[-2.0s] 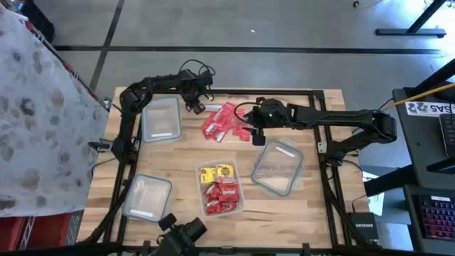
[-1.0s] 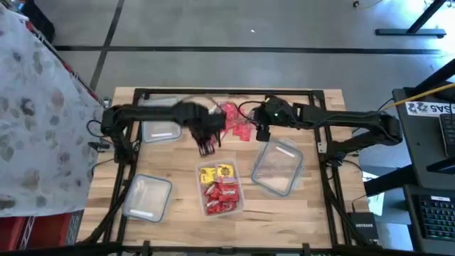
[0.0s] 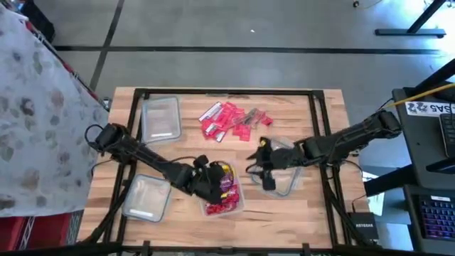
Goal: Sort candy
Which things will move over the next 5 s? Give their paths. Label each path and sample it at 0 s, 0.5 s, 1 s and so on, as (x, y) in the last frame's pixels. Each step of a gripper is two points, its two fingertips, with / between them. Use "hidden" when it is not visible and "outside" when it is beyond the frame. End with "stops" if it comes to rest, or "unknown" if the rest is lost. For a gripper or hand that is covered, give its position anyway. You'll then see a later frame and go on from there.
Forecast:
left gripper: (221, 194)/(224, 187) (218, 190)/(218, 185) (214, 186)/(212, 183) (214, 185)/(212, 182) (214, 185)/(212, 182) (215, 185)/(212, 182) (216, 185)/(214, 183) (216, 185)/(213, 183) (215, 186)/(213, 184) (217, 200)/(215, 187) (217, 199)/(216, 186)
right gripper: (246, 159)/(247, 158) (234, 171)/(234, 170) (221, 183)/(221, 181) (218, 189)/(217, 187) (215, 199)/(214, 197) (238, 197)/(237, 187) (273, 200)/(272, 190) (285, 206)/(283, 195) (281, 206)/(277, 191) (272, 200)/(271, 185) (272, 197)/(272, 187)

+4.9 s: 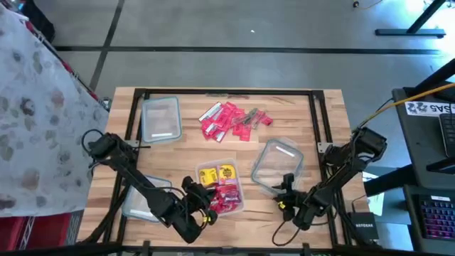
large clear lid with blue rim: (277, 167) (270, 165) (267, 162) (249, 163) (235, 169) (230, 173) (231, 178) stops
clear container of candy: (220, 188) (220, 188) (220, 188) (224, 187) (227, 186) stops
small clear lid with blue rim: (147, 198) (146, 198) (146, 197) (156, 188) (166, 181) (169, 181) (169, 181) (169, 181) (169, 181) (169, 181) (165, 185)
left gripper: (218, 199)/(216, 186) (213, 201)/(215, 185) (183, 201)/(171, 188) (196, 190)/(190, 182) (205, 182)/(203, 175) (199, 180)/(201, 170) (195, 183)/(200, 172) (197, 190)/(198, 180) (200, 198)/(195, 189) (203, 207)/(192, 198) (199, 206)/(188, 196)
right gripper: (272, 198)/(272, 187) (273, 193)/(272, 189) (274, 186)/(273, 183) (257, 188)/(255, 185) (245, 193)/(243, 191) (240, 201)/(238, 199) (240, 205)/(238, 203) (248, 200)/(247, 196) (258, 193)/(257, 186) (268, 186)/(268, 177) (267, 185)/(268, 175)

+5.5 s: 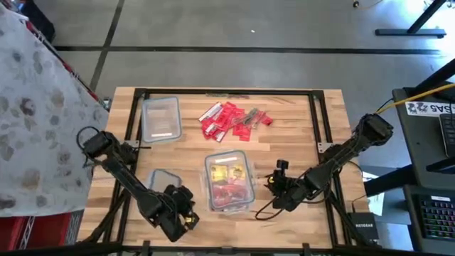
left gripper: (193, 203)/(183, 192) (182, 198)/(175, 185) (196, 202)/(188, 189) (201, 202)/(197, 188) (202, 201)/(200, 188) (199, 199)/(197, 188) stops
right gripper: (264, 186)/(264, 176) (264, 186)/(264, 176) (263, 177)/(264, 168) (259, 183)/(258, 174) (256, 190)/(255, 181) (256, 193)/(255, 184) (258, 189)/(257, 180) (261, 188)/(261, 179) (264, 186)/(264, 177) (260, 190)/(260, 181) (256, 195)/(256, 185)

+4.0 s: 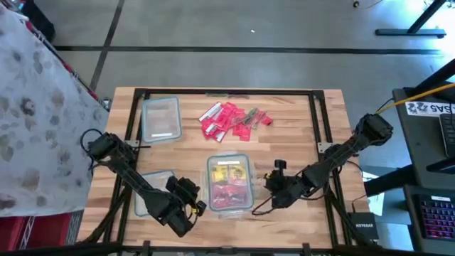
right gripper: (264, 186)/(264, 177) (260, 190)/(260, 181) (256, 195)/(256, 185) (254, 197)/(253, 187) (254, 197)/(254, 188) (255, 198)/(255, 188) (255, 199)/(255, 189) (253, 202)/(254, 192) (255, 201)/(255, 191) (259, 197)/(258, 187) (261, 195)/(261, 185)

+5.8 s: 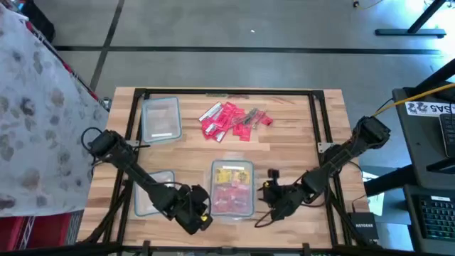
large clear lid with blue rim: (232, 188) (232, 190) (232, 190) (232, 189) (232, 189) (232, 186) (230, 177) (228, 168) stops
clear container of candy: (232, 189) (232, 191) (232, 190) (232, 190) (232, 190) (232, 186) (230, 178) (228, 169) stops
left gripper: (209, 204)/(208, 193) (208, 206)/(207, 195) (214, 208)/(210, 197) (229, 200)/(220, 192) (241, 186)/(233, 179) (241, 184)/(234, 177) (239, 180)/(233, 173) (238, 175)/(232, 168) (239, 174)/(232, 166) (240, 173)/(232, 165) (242, 172)/(233, 165)
right gripper: (257, 198)/(257, 190) (254, 206)/(252, 197) (246, 211)/(244, 201) (255, 203)/(254, 194) (267, 191)/(267, 185) (259, 190)/(259, 186) (251, 191)/(251, 183) (243, 193)/(243, 181) (245, 190)/(246, 177) (248, 187)/(249, 174) (251, 185)/(252, 171)

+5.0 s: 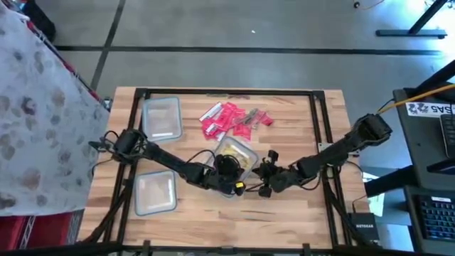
large clear lid with blue rim: (230, 165) (232, 180) (232, 181) (233, 182) (238, 187) (234, 182) (230, 179) (230, 183) (230, 177) (231, 172) (232, 169)
clear container of candy: (230, 166) (232, 181) (232, 181) (233, 183) (238, 188) (234, 182) (230, 180) (230, 184) (230, 177) (231, 173) (232, 170)
left gripper: (242, 172)/(233, 165) (250, 176)/(237, 169) (239, 177)/(228, 171) (232, 180)/(223, 174) (238, 189)/(231, 181) (239, 185)/(232, 177) (240, 184)/(232, 177) (241, 188)/(233, 180) (243, 181)/(235, 174) (244, 176)/(236, 170) (247, 174)/(237, 168)
right gripper: (251, 185)/(252, 171) (262, 166)/(260, 164) (259, 177)/(258, 174) (257, 180)/(256, 178) (256, 155)/(255, 153) (259, 172)/(258, 170) (263, 185)/(262, 183) (262, 189)/(262, 183) (253, 196)/(254, 183) (253, 188)/(255, 176) (264, 178)/(267, 168)

